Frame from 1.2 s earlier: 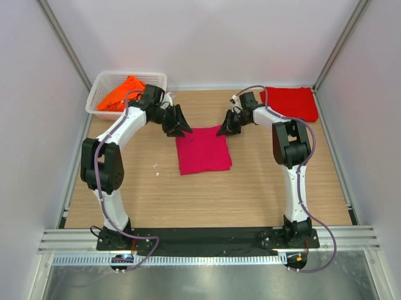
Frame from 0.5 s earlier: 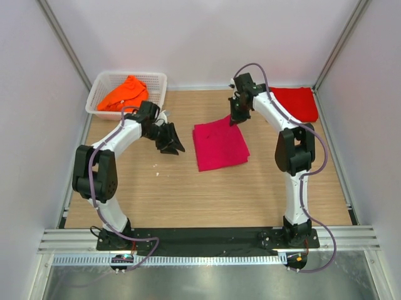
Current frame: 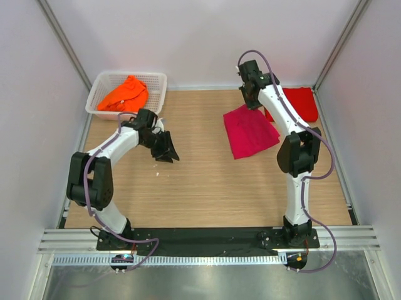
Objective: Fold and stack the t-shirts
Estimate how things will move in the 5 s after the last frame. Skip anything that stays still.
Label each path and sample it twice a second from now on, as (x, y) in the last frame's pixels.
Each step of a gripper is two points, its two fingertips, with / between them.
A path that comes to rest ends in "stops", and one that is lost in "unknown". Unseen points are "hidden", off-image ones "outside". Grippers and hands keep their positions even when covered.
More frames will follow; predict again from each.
folded pink t-shirt: (251, 132) (275, 107) (278, 100) (280, 101) (283, 97) (285, 97) (284, 97) (285, 100) (286, 101) (288, 101) (290, 102)
robot's left gripper: (174, 161)/(179, 159) (174, 163)/(179, 161) (175, 167)/(179, 165) stops
robot's right gripper: (255, 108)/(256, 108) (276, 85)/(276, 85) (278, 77)/(278, 77) (283, 76)/(283, 76) (287, 72)/(287, 72) (288, 73)/(288, 73) (286, 74)/(286, 74) (288, 75)/(288, 75) (290, 77)/(291, 77) (295, 78)/(295, 78) (299, 82)/(300, 82)

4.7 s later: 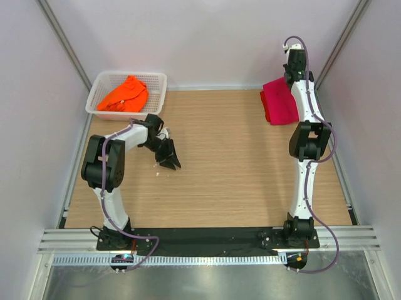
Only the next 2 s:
robot's left gripper: (176, 169)/(180, 166) (176, 169)/(180, 167) (181, 167)/(186, 166) (172, 171)/(180, 166) (169, 188)/(177, 180)
robot's right gripper: (298, 79)/(299, 79) (301, 86)/(304, 85) (302, 83)/(321, 85) (250, 81)/(269, 87) (242, 165)/(255, 175)

